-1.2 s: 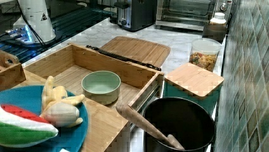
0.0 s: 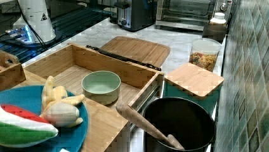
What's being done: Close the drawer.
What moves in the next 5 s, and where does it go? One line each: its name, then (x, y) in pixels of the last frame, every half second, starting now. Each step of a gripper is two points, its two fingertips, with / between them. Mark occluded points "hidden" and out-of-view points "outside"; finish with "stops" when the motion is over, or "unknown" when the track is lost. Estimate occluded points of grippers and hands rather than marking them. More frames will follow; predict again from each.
wooden drawer with black handle: (97, 79) (97, 79) (97, 79) (97, 79) (97, 79) (97, 79) (93, 82) (83, 89) (73, 97) (61, 105) (50, 113)
light green bowl: (101, 87) (101, 87) (101, 87) (101, 87) (101, 87) (101, 87) (97, 91) (86, 99) (75, 108) hidden hidden
black robot gripper: outside outside (144, 47)/(147, 47) (142, 52)/(145, 53) (139, 62)/(142, 62) (134, 63)/(137, 64) (127, 66)/(131, 66) (116, 72)/(119, 73) (105, 78)/(108, 79) (94, 86)/(98, 88) (84, 95)/(87, 96)

